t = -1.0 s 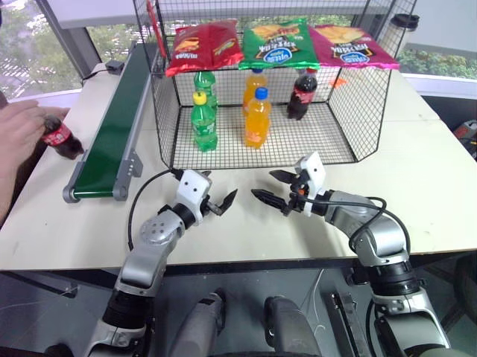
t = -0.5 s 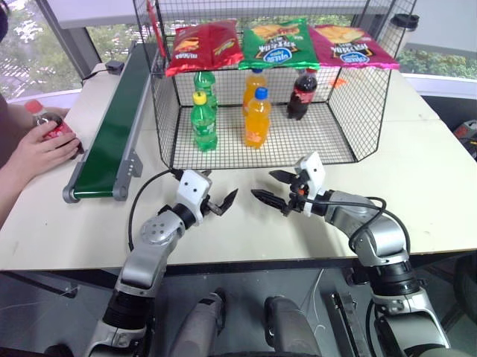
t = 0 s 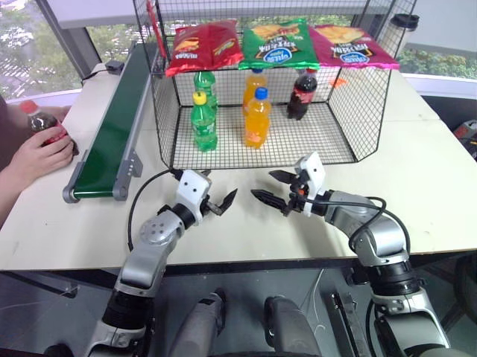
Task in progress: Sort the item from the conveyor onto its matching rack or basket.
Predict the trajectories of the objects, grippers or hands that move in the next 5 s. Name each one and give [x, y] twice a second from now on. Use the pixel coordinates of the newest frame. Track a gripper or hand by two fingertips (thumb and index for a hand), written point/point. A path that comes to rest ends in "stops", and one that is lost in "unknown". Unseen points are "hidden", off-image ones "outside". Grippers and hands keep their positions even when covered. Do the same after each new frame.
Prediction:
cola bottle with red cap: [50, 129] [46, 112] [115, 60] [123, 63] [111, 81] [104, 101] [89, 128] [73, 143] [169, 162] [226, 168] [250, 167]
left gripper: [212, 171]/[238, 188] [212, 171]/[238, 188] [211, 171]/[237, 189] [210, 172]/[237, 189] [196, 170]/[224, 185] [72, 153]/[114, 154] [69, 159]/[110, 156] [79, 150]/[111, 149] [172, 167]/[199, 177] [223, 176]/[251, 190] [246, 178]/[272, 193]
right gripper: [250, 190]/[268, 173] [250, 191]/[268, 173] [250, 191]/[268, 173] [250, 190]/[268, 172] [248, 190]/[266, 170] [230, 192]/[241, 158] [228, 193]/[240, 159] [229, 191]/[242, 159] [227, 173]/[242, 141] [228, 163]/[241, 136] [230, 151]/[239, 136]
human hand on the left: [62, 129]/[70, 138] [52, 106]/[65, 112] [112, 55]/[126, 56] outside outside outside outside outside outside outside outside

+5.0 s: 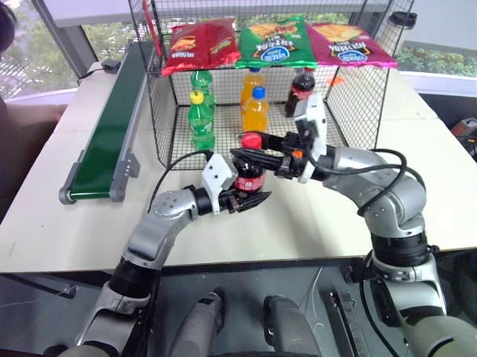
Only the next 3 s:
cola bottle with red cap: [250, 167] [250, 168] [299, 135] [307, 128] [312, 123] stops
left gripper: [246, 178]/[272, 193] [241, 175]/[273, 194] [189, 178]/[215, 193] [191, 175]/[219, 189] [195, 175]/[223, 186] [198, 176]/[225, 189] [204, 177]/[231, 191]
right gripper: [230, 151]/[239, 136] [231, 150]/[240, 136] [290, 107]/[304, 97] [302, 102]/[316, 94] [307, 99]/[325, 93] [304, 109]/[332, 100] [282, 160]/[304, 144]

